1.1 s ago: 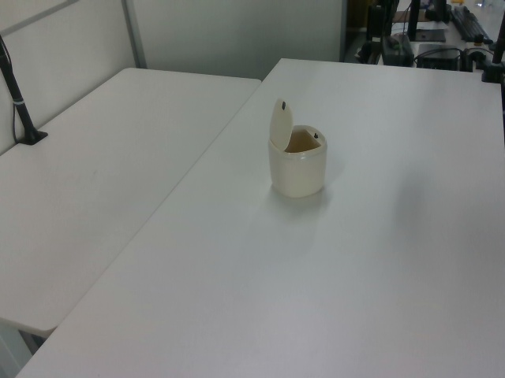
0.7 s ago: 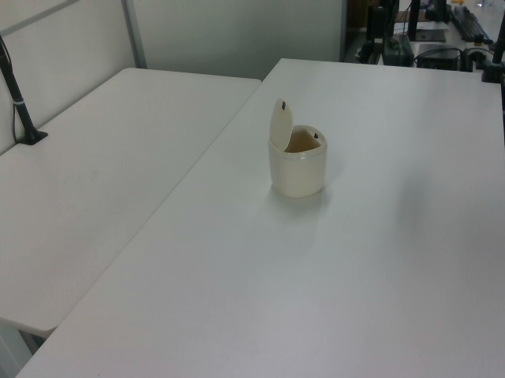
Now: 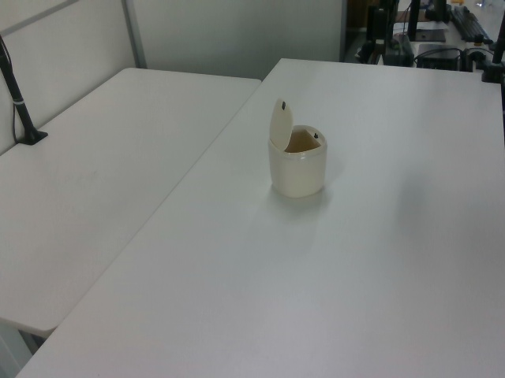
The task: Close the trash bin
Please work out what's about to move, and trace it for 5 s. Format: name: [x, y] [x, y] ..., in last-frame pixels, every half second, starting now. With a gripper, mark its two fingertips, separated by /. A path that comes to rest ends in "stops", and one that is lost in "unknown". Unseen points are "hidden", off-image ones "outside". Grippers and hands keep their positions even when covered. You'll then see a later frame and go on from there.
cream trash bin lid: [281, 125] [281, 125] [281, 125] [281, 125] [281, 125] [282, 126] [292, 130] [297, 139] stops
gripper: [387, 39]/[380, 53] [383, 51]/[383, 52] [359, 62]/[359, 63] [306, 78]/[306, 78] [277, 87]/[277, 88] [273, 103]/[273, 103] [301, 113]/[301, 113] [315, 133]/[315, 133] [315, 135]/[315, 135] [313, 120]/[313, 121] [367, 61]/[366, 63]

